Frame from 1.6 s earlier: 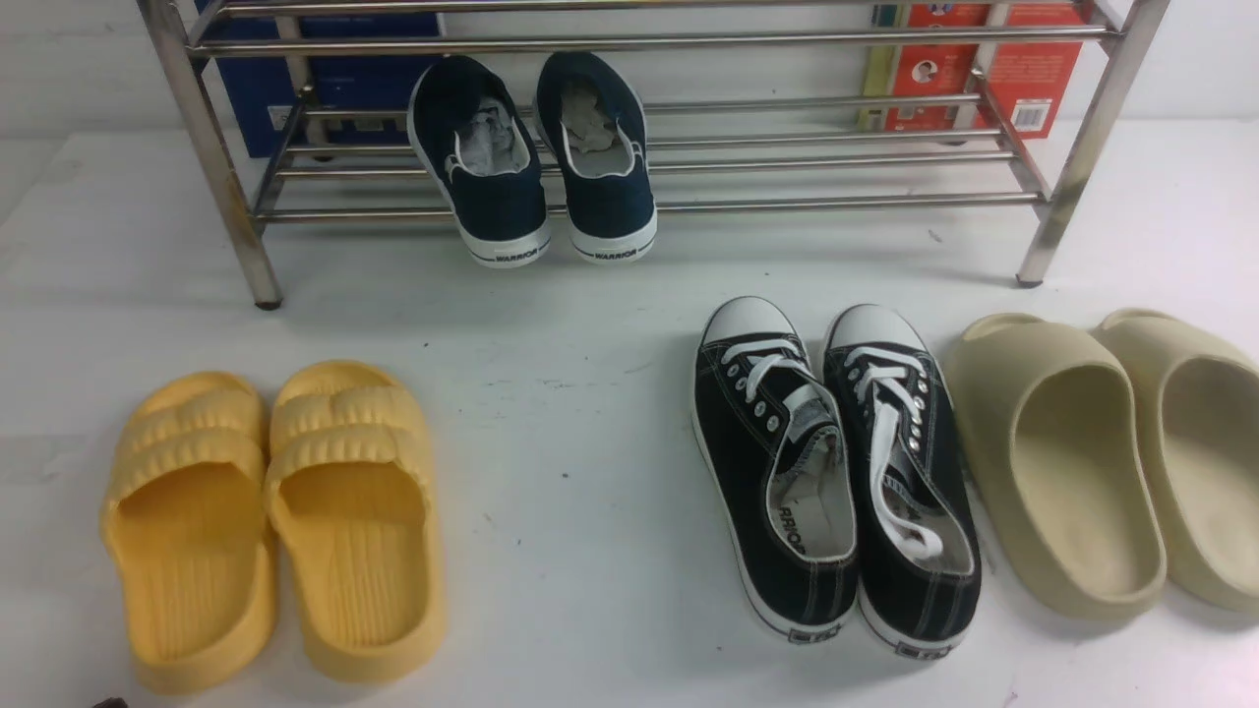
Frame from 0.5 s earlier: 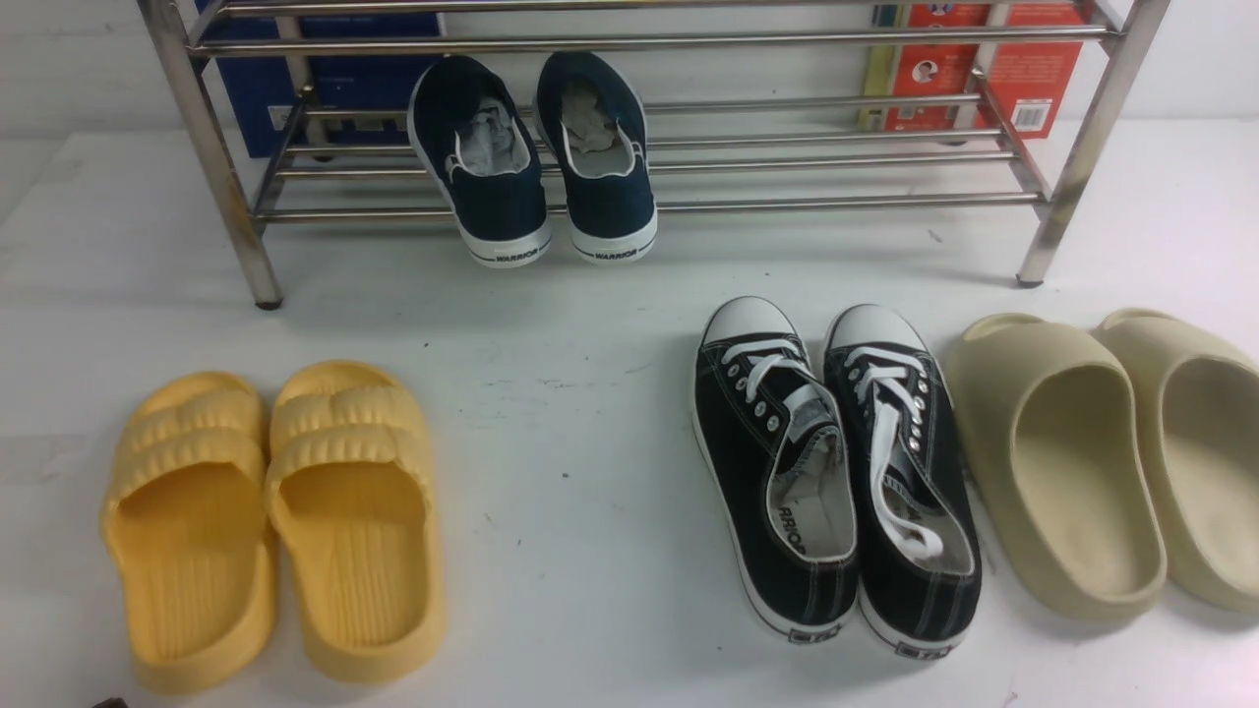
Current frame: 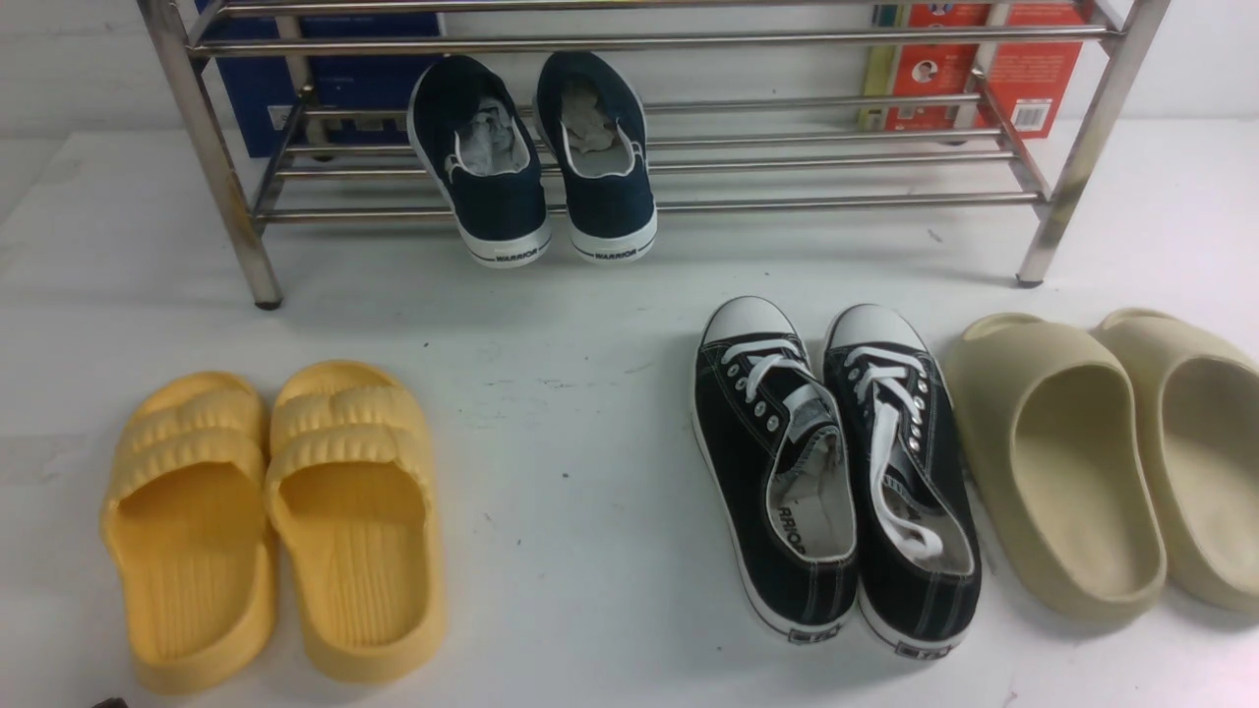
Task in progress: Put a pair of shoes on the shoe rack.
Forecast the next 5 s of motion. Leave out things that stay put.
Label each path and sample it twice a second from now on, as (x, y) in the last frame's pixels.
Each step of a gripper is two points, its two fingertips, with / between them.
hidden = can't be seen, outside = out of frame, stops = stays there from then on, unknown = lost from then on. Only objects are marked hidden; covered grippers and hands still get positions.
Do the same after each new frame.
black lace-up sneaker: (775, 468) (775, 468) (775, 468) (775, 468) (775, 468) (777, 470) (782, 473) (792, 443) (819, 293) (806, 205) (773, 163)
robot's right gripper: outside (1105, 527)/(1113, 525) (798, 581)/(844, 506) (771, 528)/(833, 489) (788, 528)/(853, 510) (732, 563)/(793, 536) (747, 590)/(790, 569) (772, 555)/(775, 554) (788, 399)/(792, 397) (773, 278)/(776, 276) (747, 246)/(750, 245)

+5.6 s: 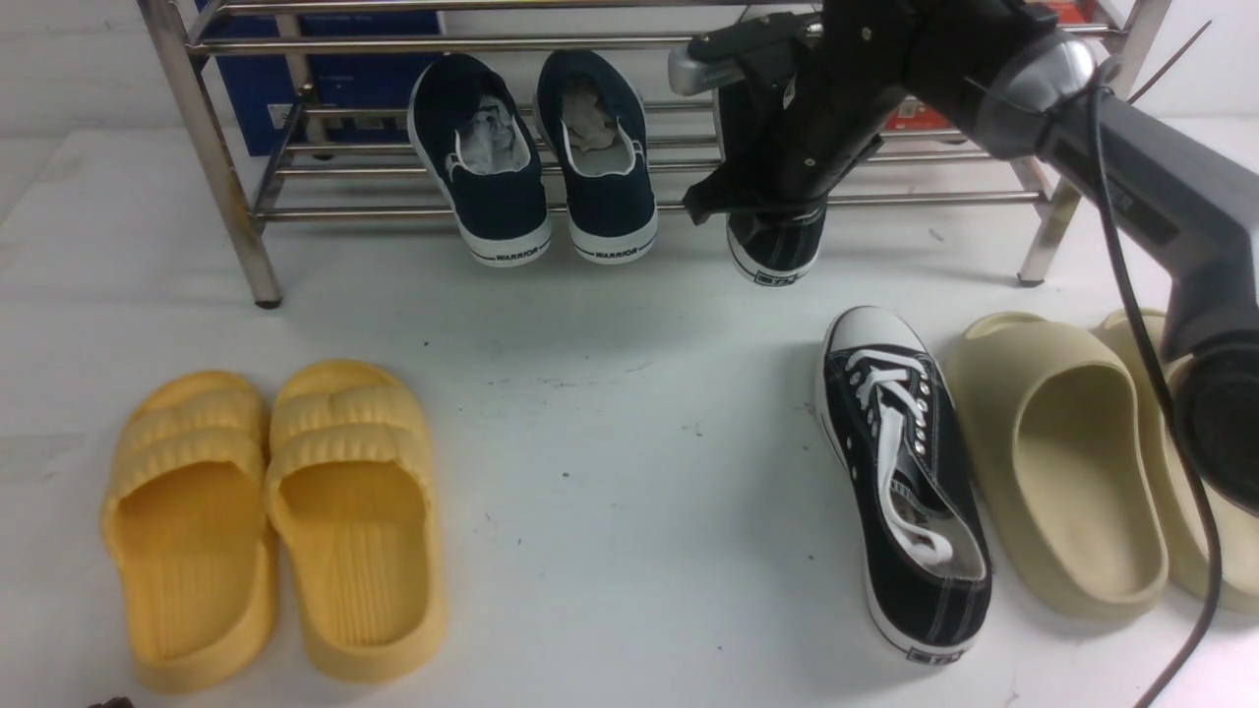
robot's right gripper: (742, 226)/(745, 225) (739, 229)/(743, 228) (736, 227)/(739, 226) (725, 214)/(728, 213) (723, 229)/(726, 227) (723, 229)/(727, 227) (719, 199)/(726, 197) (714, 196)/(736, 187) (722, 191)/(747, 177) (731, 192)/(733, 190) (725, 179)/(728, 177)

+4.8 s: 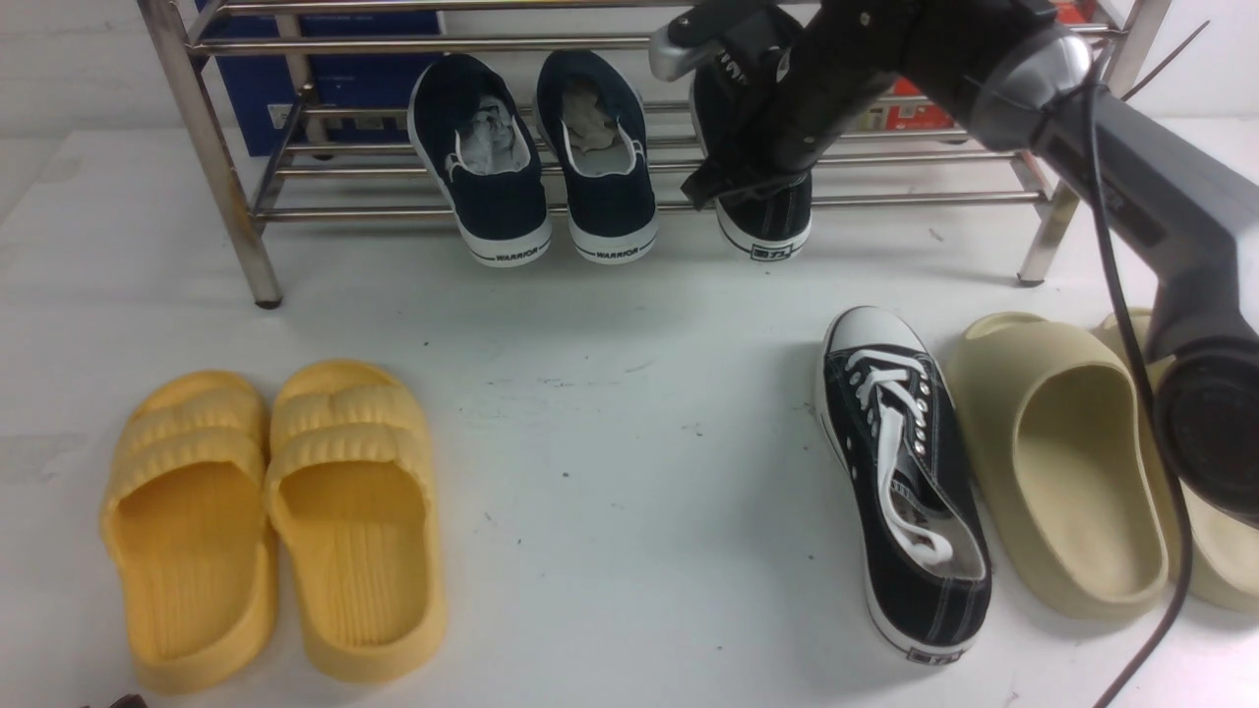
black lace-up sneaker: (905, 484) (905, 484) (905, 484) (905, 484) (905, 484) (905, 484) (905, 484) (905, 484) (915, 475) (932, 461) (949, 446)
robot's right gripper: (729, 188)/(731, 186) (718, 182)/(735, 170) (757, 130)/(796, 108) (794, 285)/(795, 285) (767, 244)/(768, 244) (761, 208)/(763, 207) (787, 223)/(793, 221) (992, 331)/(1003, 328) (888, 555)/(956, 541) (874, 602)/(910, 591) (906, 607)/(910, 606)

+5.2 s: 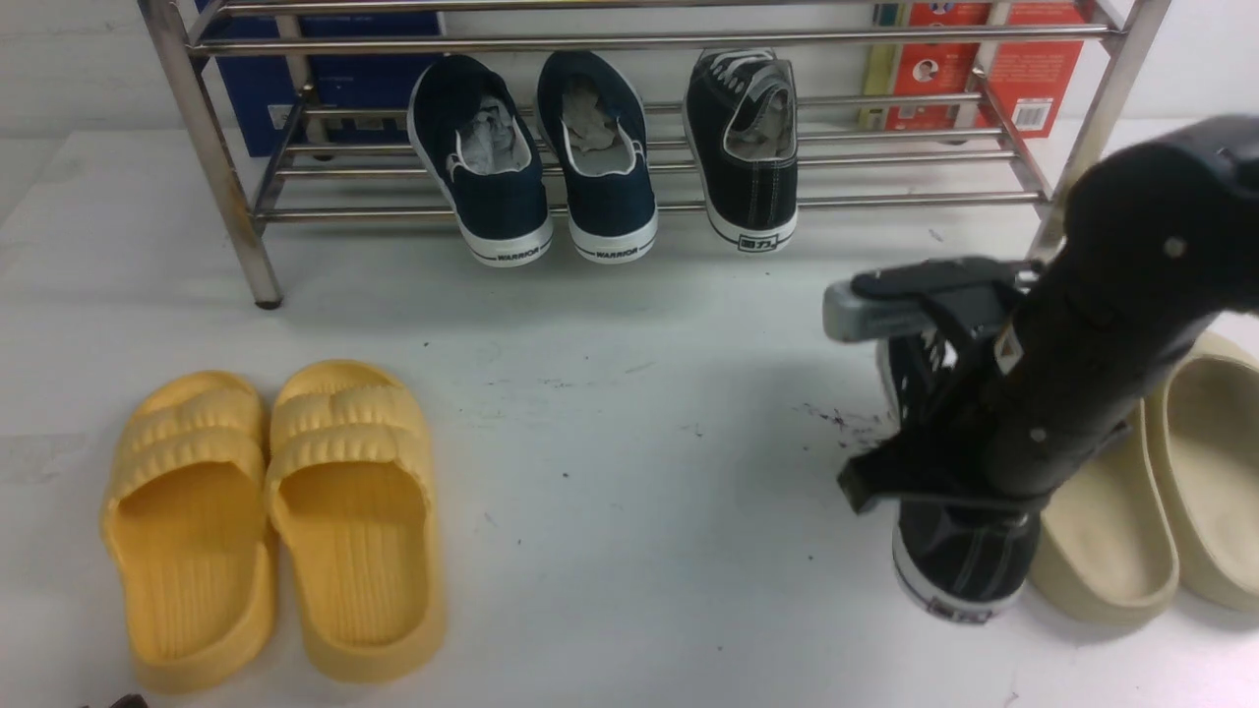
black lace-up sneaker: (956, 441) (948, 296) (916, 203) (877, 152) (864, 140) stops
robot's right gripper: (912, 546)/(917, 544) (926, 360)/(930, 358) (877, 268)/(880, 267) (849, 213)/(852, 211) (843, 199)/(846, 198) (838, 200)/(841, 197) (836, 195)/(841, 193) (835, 187)/(847, 181) (834, 154)/(862, 139) (857, 94)/(883, 86) (919, 316)/(919, 316)

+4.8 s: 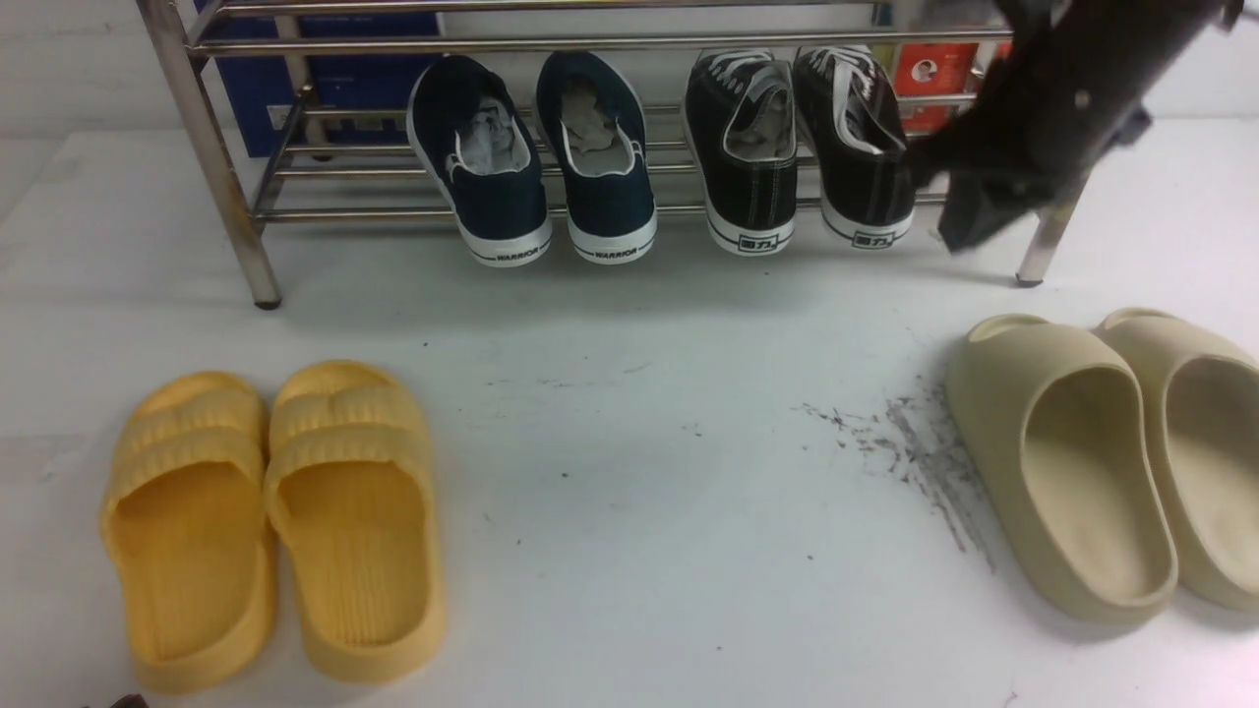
robot's right gripper: (942, 234)/(954, 231) (880, 270)/(881, 270) (886, 248)/(887, 247) (940, 261)/(944, 260) (1212, 409)/(1218, 408) outside outside outside stops

